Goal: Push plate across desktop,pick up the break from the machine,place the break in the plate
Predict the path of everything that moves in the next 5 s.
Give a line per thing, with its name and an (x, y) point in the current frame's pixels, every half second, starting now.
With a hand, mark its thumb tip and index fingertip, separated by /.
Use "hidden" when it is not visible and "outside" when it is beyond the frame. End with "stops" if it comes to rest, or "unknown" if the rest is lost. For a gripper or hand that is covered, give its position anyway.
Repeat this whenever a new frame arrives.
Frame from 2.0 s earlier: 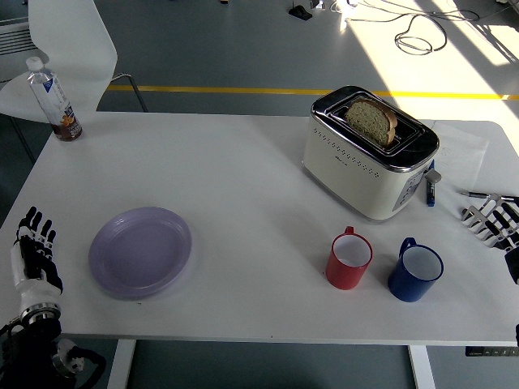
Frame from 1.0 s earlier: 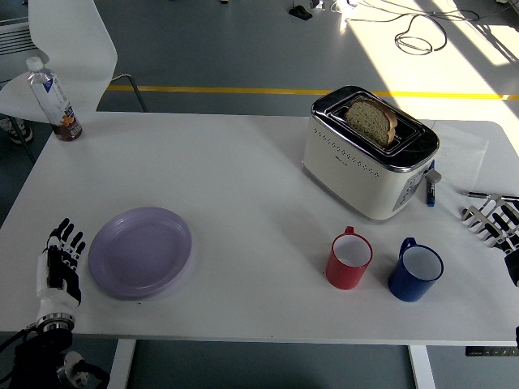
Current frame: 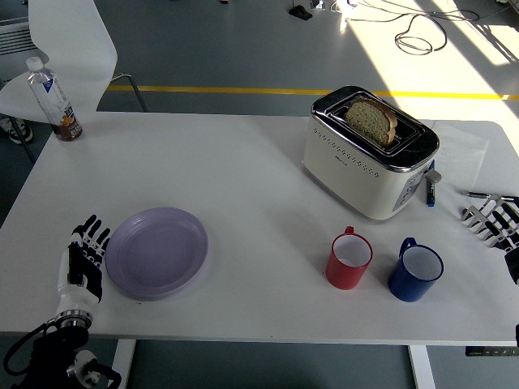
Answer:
purple plate: (157, 253) (174, 254) (193, 258) (201, 259) (218, 265) (238, 271) (260, 281) stops
left robot hand: (80, 227)/(95, 216) (96, 224)/(113, 214) (114, 224)/(133, 214) (123, 226)/(144, 217) (141, 229)/(163, 221) (160, 227)/(182, 221) (175, 228)/(199, 223) (140, 217)/(163, 209) (110, 213)/(133, 204) (118, 223)/(141, 215) (117, 223)/(140, 215)
right robot hand: (517, 214)/(515, 199) (517, 212)/(515, 198) (517, 212)/(515, 198) (517, 213)/(514, 199) (517, 216)/(513, 201) (517, 214)/(514, 199) (517, 212)/(514, 197) (516, 187)/(516, 170) (487, 103)/(497, 75) (400, 82)/(408, 47) (368, 101)/(369, 64)

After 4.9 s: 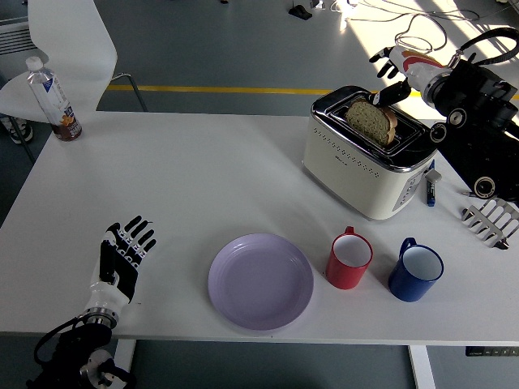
slice of bread: (369, 133) (369, 133) (369, 133) (366, 135) (370, 132) (383, 77) (340, 62) (283, 154) (265, 245) (265, 265) (263, 272)
right robot hand: (370, 99)/(370, 61) (361, 109)/(365, 76) (357, 121)/(362, 92) (349, 122)/(359, 96) (362, 117)/(365, 94) (378, 55)/(380, 31) (333, 33)/(331, 8) (270, 126)/(265, 103) (248, 221)/(242, 201) (250, 241)/(246, 223) (249, 243)/(241, 221)

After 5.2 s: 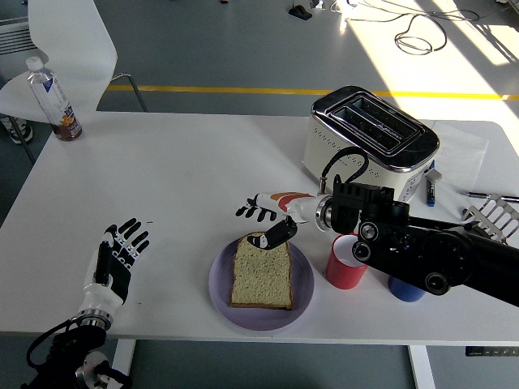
left robot hand: (114, 226)/(135, 219) (112, 221)/(132, 214) (107, 216)/(127, 209) (104, 220)/(125, 211) (101, 221)/(123, 212) (91, 209)/(114, 199) (83, 200)/(105, 189) (79, 195)/(102, 184) stops
right robot hand: (248, 239)/(237, 214) (231, 201)/(219, 156) (281, 43)/(273, 2) (493, 4)/(507, 0) outside outside (517, 205)/(513, 190) (517, 216)/(516, 200) (517, 223)/(516, 208) stops

